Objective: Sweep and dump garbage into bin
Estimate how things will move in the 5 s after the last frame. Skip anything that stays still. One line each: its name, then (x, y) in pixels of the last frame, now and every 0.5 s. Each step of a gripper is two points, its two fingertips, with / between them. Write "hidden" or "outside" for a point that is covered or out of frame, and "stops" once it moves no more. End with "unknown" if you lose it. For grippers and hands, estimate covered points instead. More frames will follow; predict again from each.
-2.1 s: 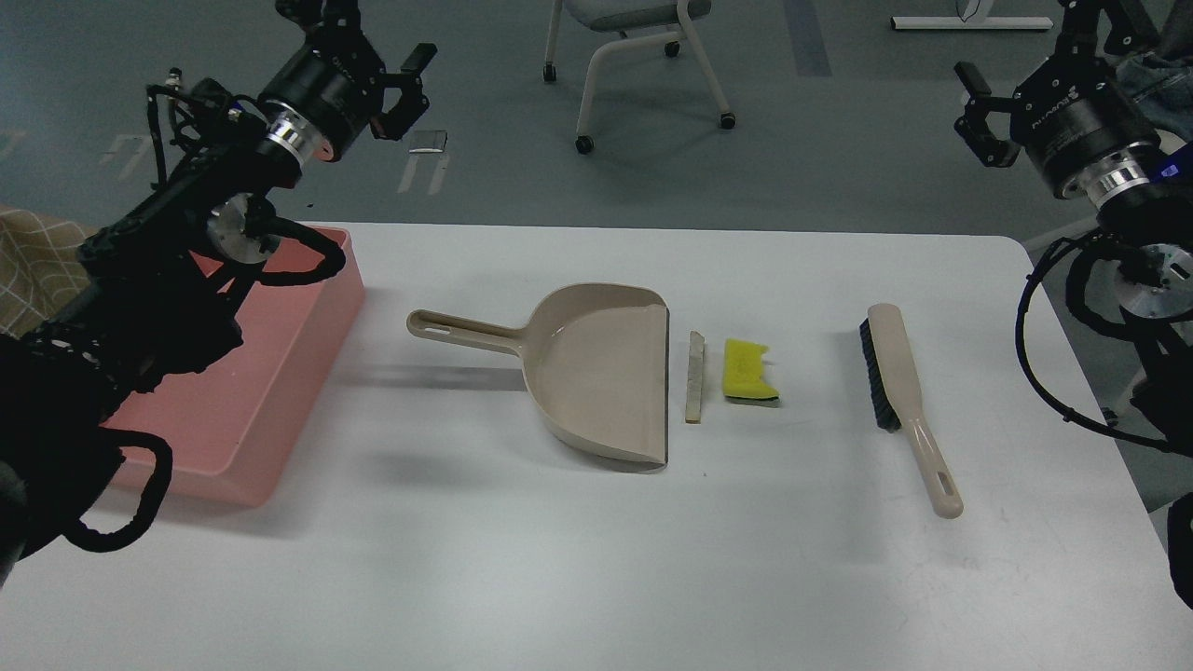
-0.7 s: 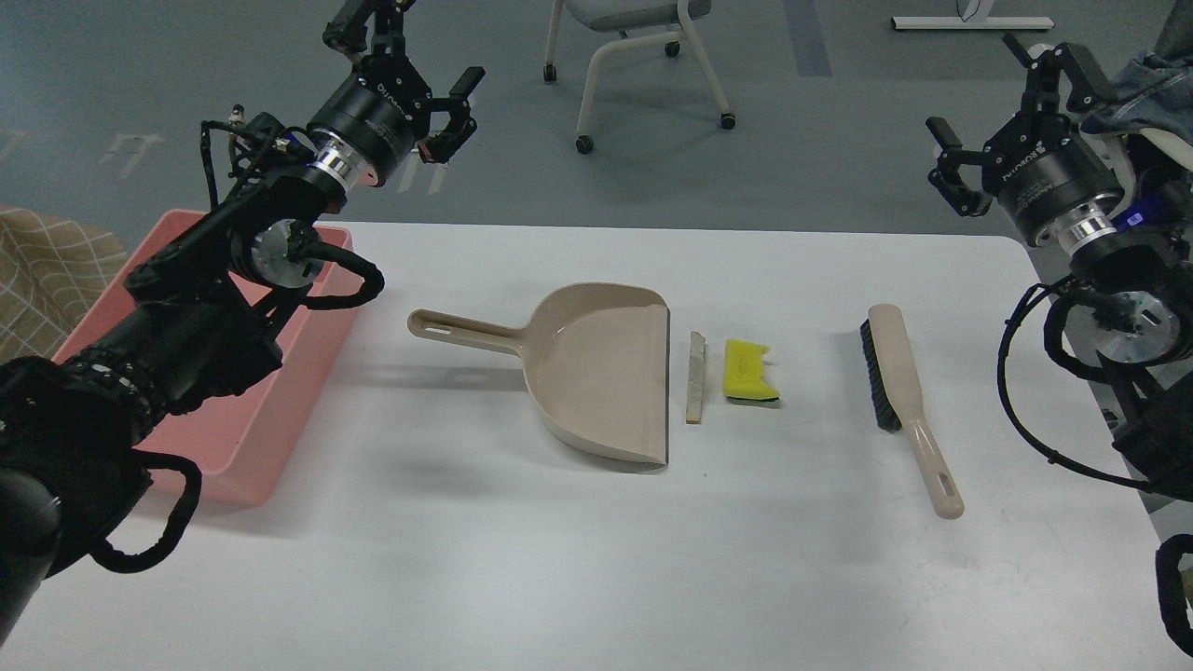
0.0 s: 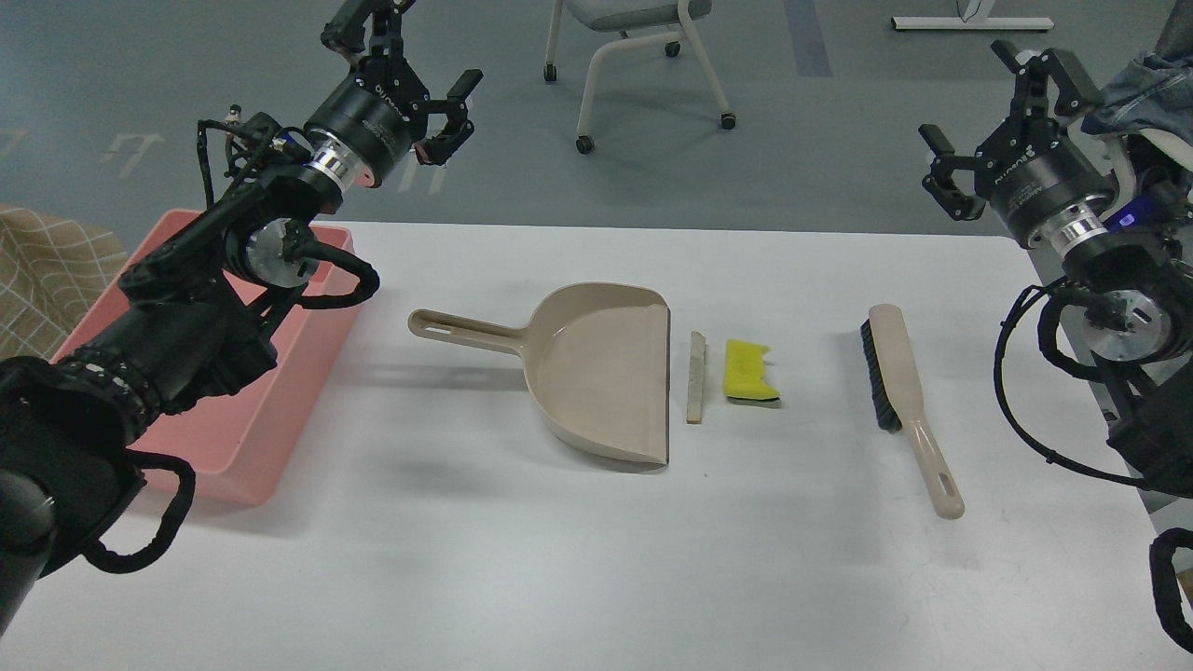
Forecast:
robot's left gripper: outside/(463, 70) (391, 3)/(443, 82) (408, 21)/(445, 102) (396, 127)/(398, 196) (411, 257)/(399, 310) (407, 295)/(396, 350) (423, 300)/(411, 354) (423, 289)/(410, 342) (447, 291)/(437, 341) (447, 299)/(438, 338) (451, 322)/(451, 322)

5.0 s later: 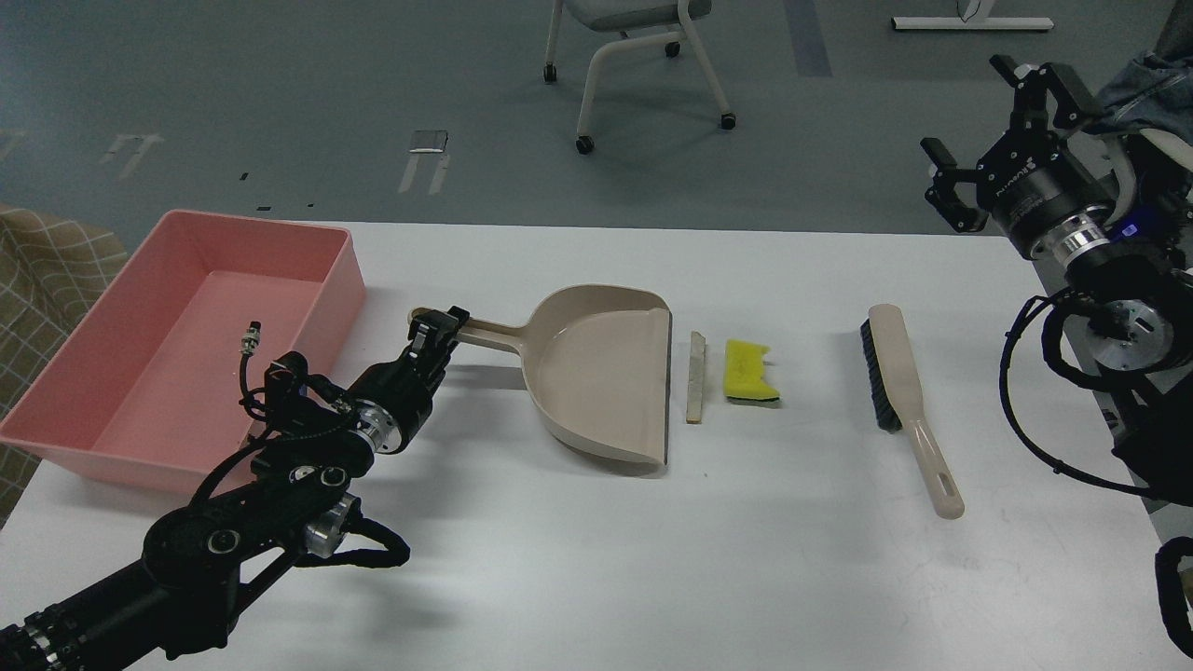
beige dustpan: (574, 367) (569, 363) (561, 337) (568, 339) (571, 345) (564, 352) stops
robot's left gripper: (450, 322)/(450, 322) (443, 315)/(443, 315) (435, 294)/(435, 294) (451, 270)/(451, 270) (448, 288)/(448, 288) (446, 298)/(446, 298) stops
robot's right gripper: (994, 65)/(929, 141) (983, 81)/(934, 159) (984, 176)/(990, 244) (975, 344)/(1016, 392) (949, 403)/(1001, 439) (936, 426)/(991, 455) (930, 443)/(975, 464) (916, 454)/(957, 473) (897, 459)/(931, 473) (905, 463)/(922, 470) (910, 460)/(914, 462)

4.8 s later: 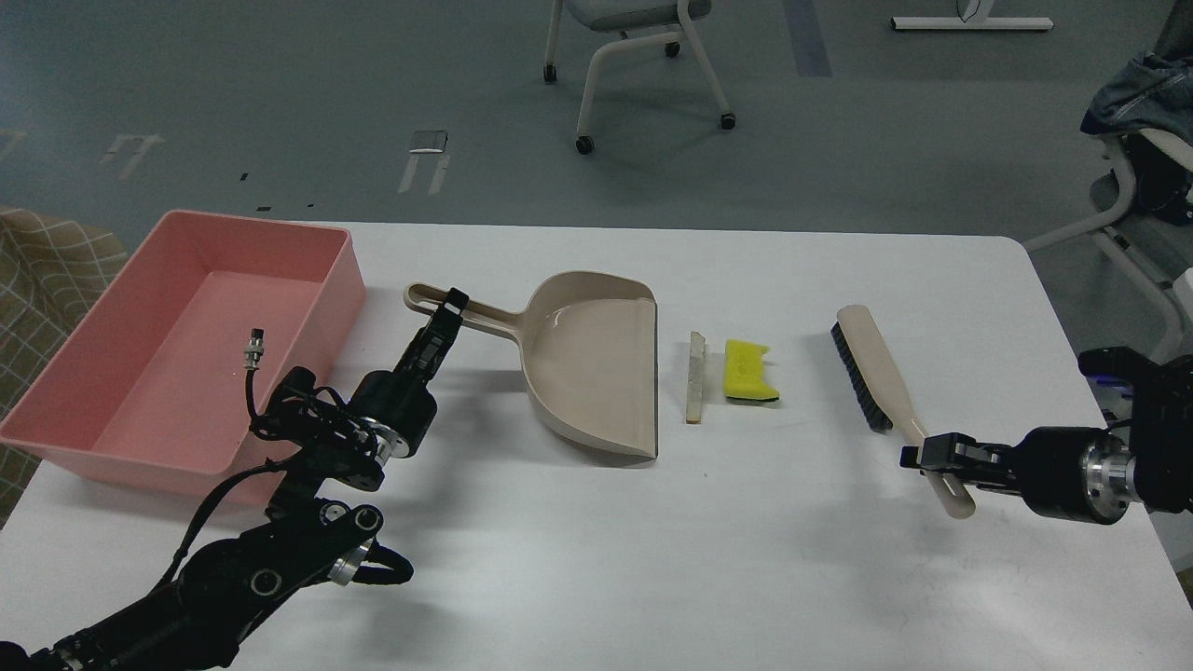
beige hand brush with black bristles: (891, 397) (874, 394) (783, 395) (708, 373) (633, 352) (678, 328) (711, 335) (742, 361) (699, 388) (619, 362) (613, 319)
triangular bread slice: (695, 376) (695, 376) (694, 376) (673, 374) (653, 371) (652, 371) (653, 371) (654, 371) (637, 372) (580, 363) (561, 363)
yellow and green sponge piece: (749, 371) (749, 371) (725, 373) (658, 359) (591, 345) (633, 322) (666, 331) (698, 359) (664, 389) (591, 378) (601, 399)
robot's right gripper: (910, 464)/(917, 467) (908, 459)/(911, 460) (813, 464)/(816, 465) (705, 446)/(707, 447) (643, 428)/(645, 429) (698, 383)/(700, 386) (687, 425)/(690, 427) (776, 419)/(779, 421) (737, 459)/(741, 461) (632, 453)/(636, 455) (643, 383)/(646, 386)

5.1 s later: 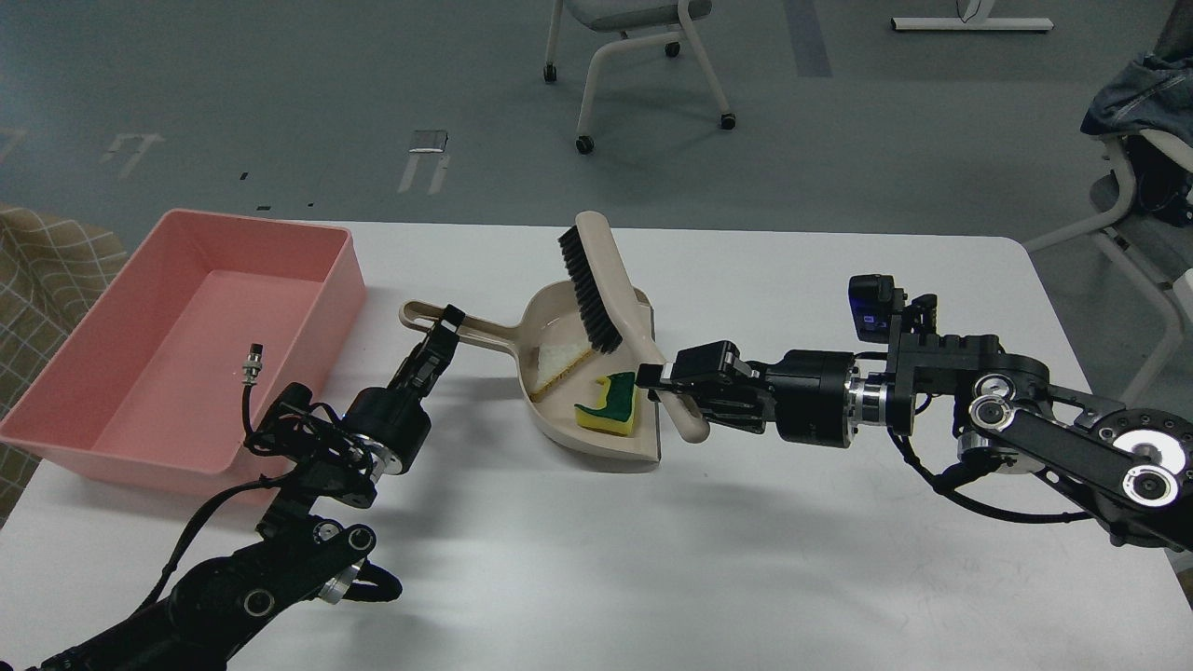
beige dustpan: (565, 363) (562, 356) (545, 320) (452, 237) (279, 213) (150, 224) (105, 227) (68, 194) (95, 101) (351, 147) (507, 256)
beige hand brush with black bristles: (619, 311) (742, 257) (890, 298) (890, 349) (873, 363) (863, 365) (854, 362) stops
triangular bread slice: (561, 363) (562, 355) (547, 326) (454, 243) (286, 222) (157, 230) (138, 246) (171, 297) (211, 360) stops
yellow and green sponge piece: (610, 404) (609, 398) (595, 356) (499, 273) (331, 250) (208, 262) (187, 290) (216, 334) (280, 347) (285, 349) hidden
robot's left gripper: (444, 318)/(444, 318) (442, 314)/(442, 314) (426, 304)/(426, 304) (310, 212)/(310, 212) (84, 191)/(84, 191) outside outside outside outside (173, 84)/(173, 84) (373, 214)/(373, 214)
robot's right gripper: (645, 385)/(648, 388) (762, 321)/(765, 325) (907, 371)/(911, 376) (905, 413)/(909, 418) (884, 430)/(889, 435) (878, 430)/(882, 435) (869, 428)/(874, 433) stops

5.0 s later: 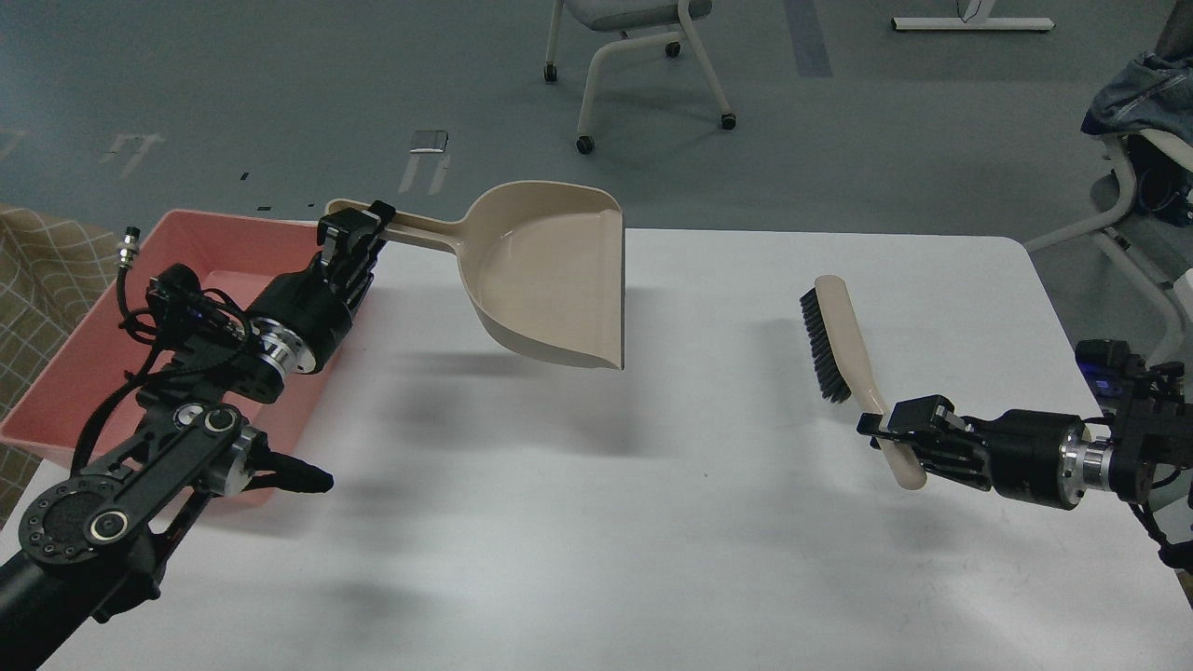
beige dustpan: (520, 267) (565, 326) (563, 361) (555, 368) stops
beige hand brush with black bristles: (850, 367) (850, 367) (844, 369) (844, 369) (841, 372) (841, 383) (844, 399) stops
robot's left gripper: (384, 223)/(384, 223) (438, 270)/(438, 270) (442, 299)/(441, 300) (439, 307)/(419, 346) (452, 339)/(431, 381) (420, 347)/(398, 388) (421, 350)/(400, 390) (408, 358)/(388, 399) (376, 296)/(365, 340) outside/(334, 69) outside/(410, 71)
robot's right gripper: (866, 431)/(871, 437) (865, 432)/(870, 438) (859, 433)/(864, 439) (859, 432)/(864, 438) (856, 433)/(862, 440) (851, 446)/(864, 460) (857, 452)/(885, 480) (879, 449)/(915, 486) (1002, 315)/(1042, 362) (1063, 13)/(1041, 96) outside/(914, 19)

